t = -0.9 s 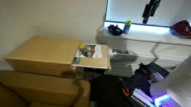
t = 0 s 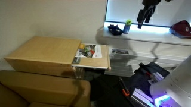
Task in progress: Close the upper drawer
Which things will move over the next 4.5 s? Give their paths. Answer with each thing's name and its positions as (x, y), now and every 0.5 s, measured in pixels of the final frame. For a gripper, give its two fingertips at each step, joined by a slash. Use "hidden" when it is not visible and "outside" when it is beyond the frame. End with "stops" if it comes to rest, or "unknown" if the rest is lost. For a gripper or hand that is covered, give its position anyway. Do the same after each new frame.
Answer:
light wooden drawer: (92, 56) (92, 56) (92, 56) (92, 56) (92, 56) (92, 56) (90, 57) (84, 58) (77, 60) (74, 61)
robot gripper: (139, 28)/(147, 23) (129, 40)/(139, 37) (124, 47)/(134, 44) (121, 49)/(131, 47) (118, 52)/(128, 51) (114, 56)/(124, 54) (109, 59)/(118, 58) (97, 61)/(106, 61) (86, 63)/(94, 63) (80, 64)/(88, 64)

